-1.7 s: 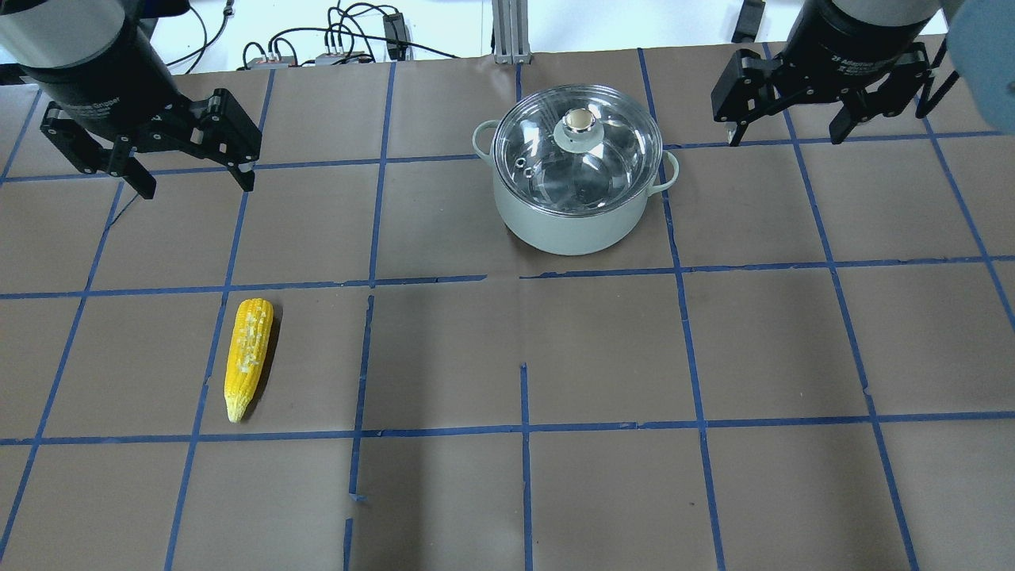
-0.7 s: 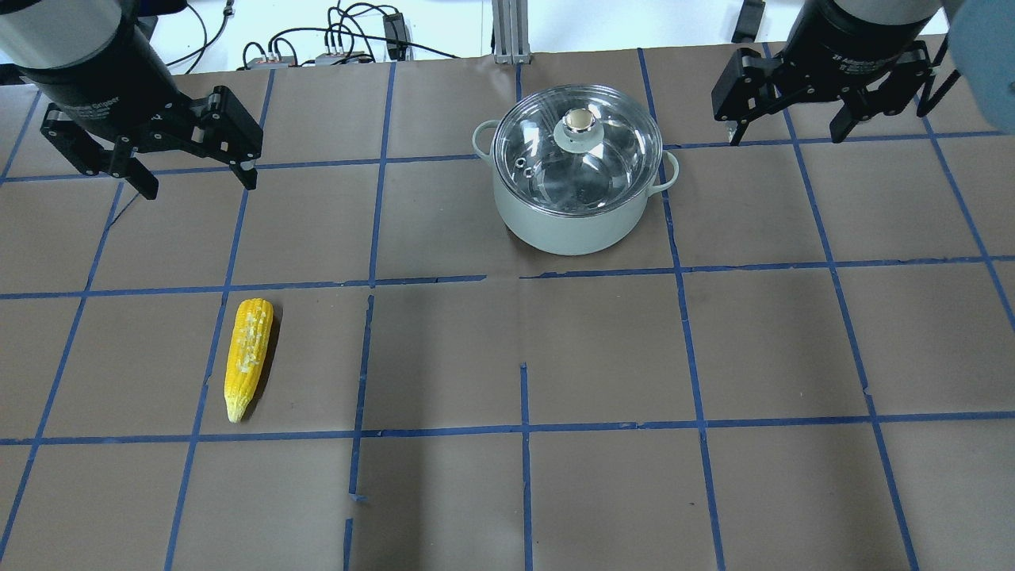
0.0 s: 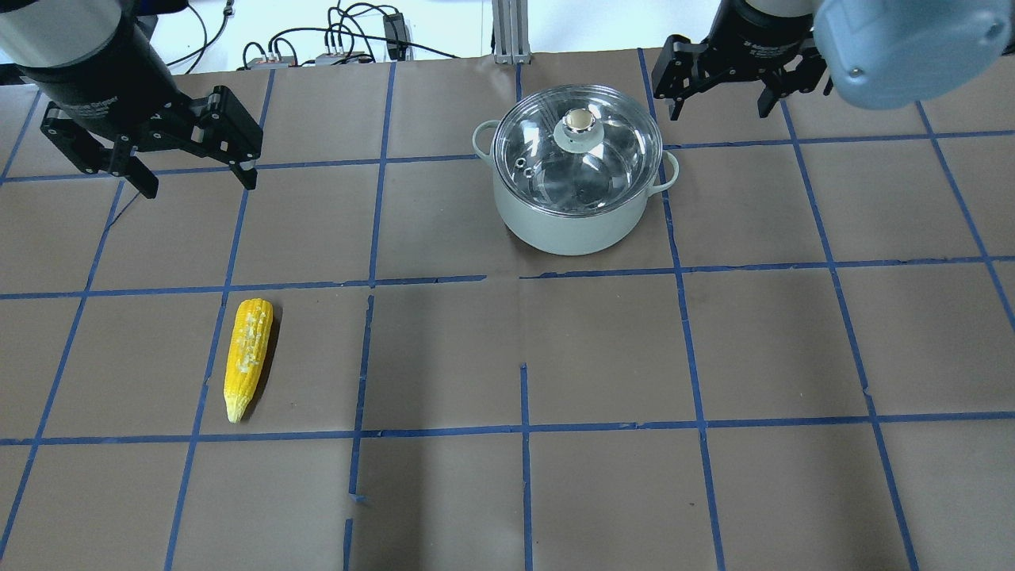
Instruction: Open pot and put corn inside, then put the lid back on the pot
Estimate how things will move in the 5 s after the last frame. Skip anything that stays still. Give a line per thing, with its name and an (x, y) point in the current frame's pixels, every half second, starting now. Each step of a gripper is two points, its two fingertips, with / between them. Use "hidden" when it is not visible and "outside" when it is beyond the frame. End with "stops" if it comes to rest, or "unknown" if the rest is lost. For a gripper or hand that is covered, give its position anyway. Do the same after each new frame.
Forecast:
glass pot lid: (577, 149) (577, 149) (577, 149) (577, 149) (577, 149) (577, 149) (577, 149) (579, 141) (580, 132) (618, 107) (685, 102)
robot's left gripper: (159, 191)/(250, 182) (161, 191)/(251, 183) (162, 192)/(252, 184) (163, 193)/(253, 184) (163, 193)/(252, 184) (162, 192)/(252, 183) (159, 191)/(249, 182) (157, 192)/(247, 183) (163, 199)/(251, 192) (168, 229)/(247, 224) (183, 282)/(248, 282)
robot's right gripper: (674, 115)/(756, 113) (605, 102)/(676, 100) (556, 95)/(620, 94) (545, 109)/(606, 107) (549, 124)/(607, 120) (553, 130)/(605, 126) (557, 130)/(602, 127) (563, 131)/(595, 129) (562, 116)/(595, 114) (595, 75)/(632, 73) (668, 61)/(714, 58)

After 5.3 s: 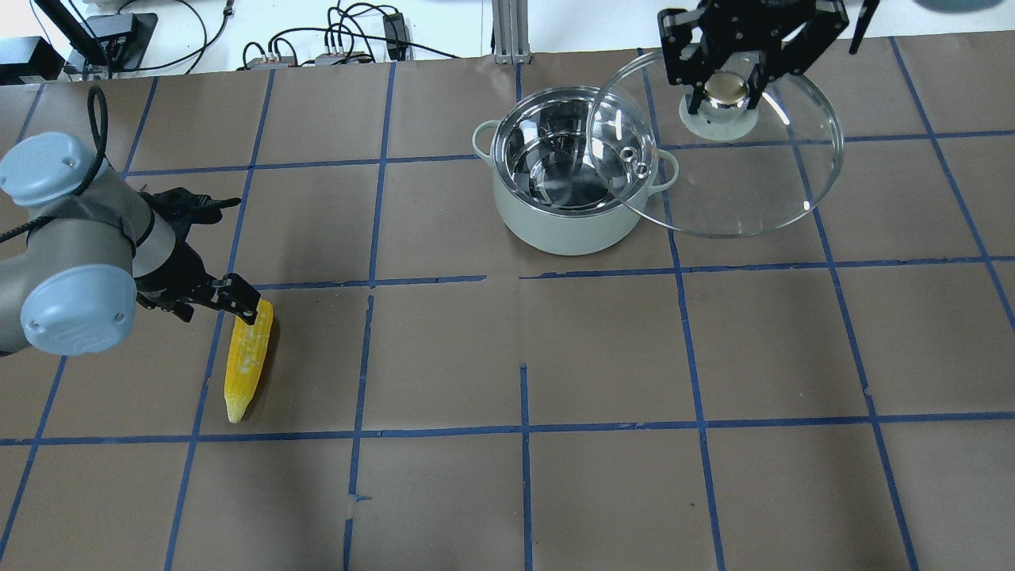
glass pot lid: (715, 143) (732, 185) (733, 198) (743, 191) (756, 179) (758, 170) (754, 171) stops
yellow corn cob: (247, 357) (247, 358) (243, 357) (266, 318) (324, 245) (416, 173) (513, 141) (549, 150) (558, 155) (556, 158) (553, 168)
robot's left gripper: (193, 313)/(251, 315) (209, 330)/(263, 331) (228, 337)/(263, 337) (246, 307)/(262, 306) (306, 228)/(323, 226) (402, 142)/(419, 140) (494, 110)/(511, 106) (531, 120)/(547, 117) (541, 124)/(555, 122) (530, 131)/(566, 125) (503, 125)/(562, 116)
robot's right gripper: (693, 105)/(743, 102) (713, 157)/(760, 157) (712, 172)/(759, 172) (727, 168)/(773, 168) (739, 155)/(786, 155) (737, 141)/(786, 141) stops

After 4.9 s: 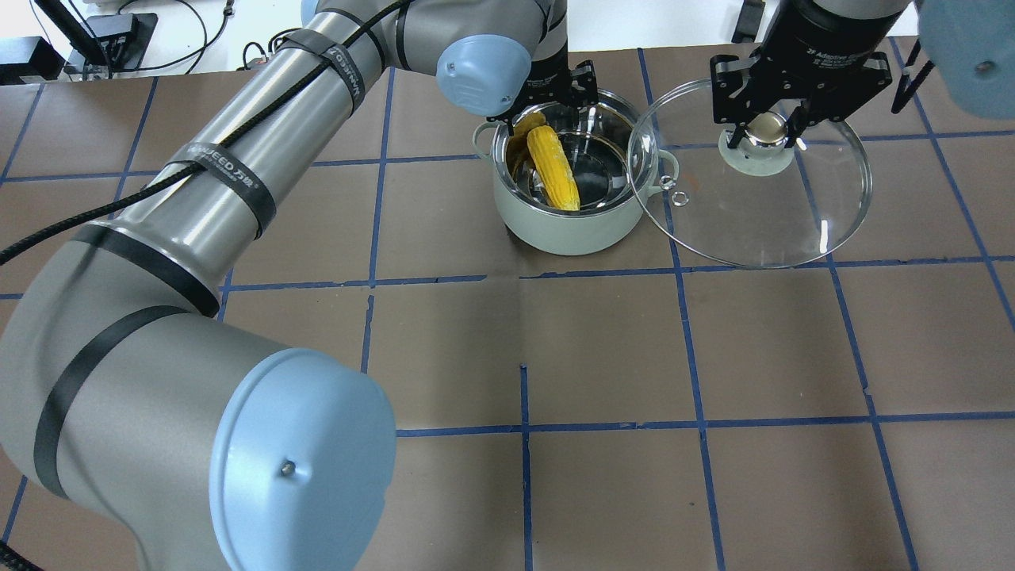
glass pot lid: (750, 171) (738, 165) (681, 151) (629, 143) (608, 141) (590, 145) (581, 149) stops
robot's left gripper: (510, 127)/(569, 118) (430, 123)/(492, 116) (294, 161)/(367, 153) (207, 149)/(293, 144) (213, 155)/(296, 153) (221, 160)/(304, 155) stops
robot's right gripper: (731, 142)/(780, 143) (724, 135)/(771, 135) (664, 126)/(705, 125) (613, 119)/(650, 117) (592, 120)/(627, 118) (578, 125)/(611, 124) (563, 132)/(596, 130) (561, 132)/(593, 130) (559, 132)/(591, 130) (546, 101)/(607, 99) (574, 45)/(642, 43)

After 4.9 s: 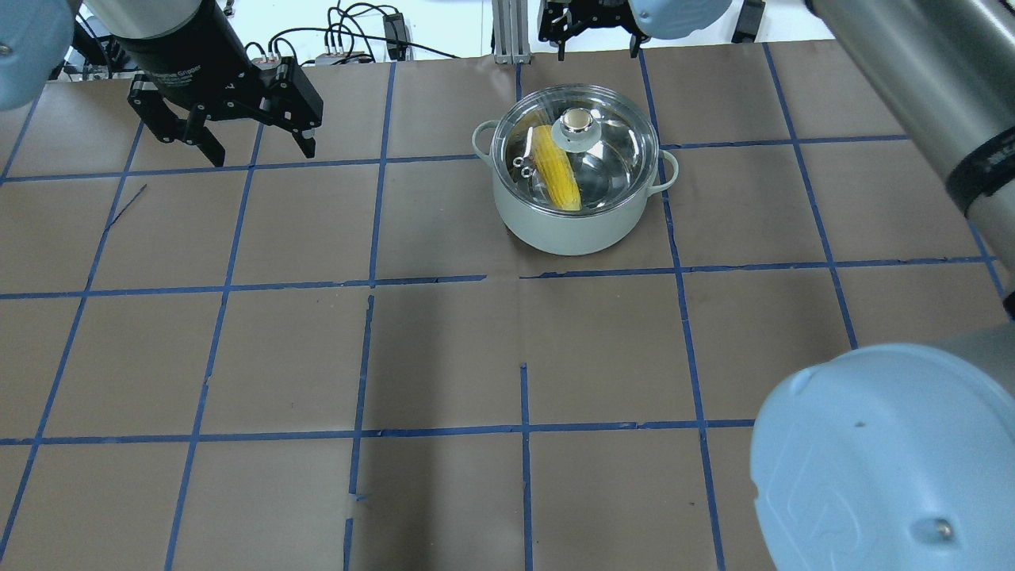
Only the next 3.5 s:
robot's right gripper: (565, 56)/(631, 54) (615, 24)/(691, 20) (661, 26)/(739, 20) (675, 56)/(754, 51) (705, 108)/(789, 104) (722, 174)/(811, 170) stops

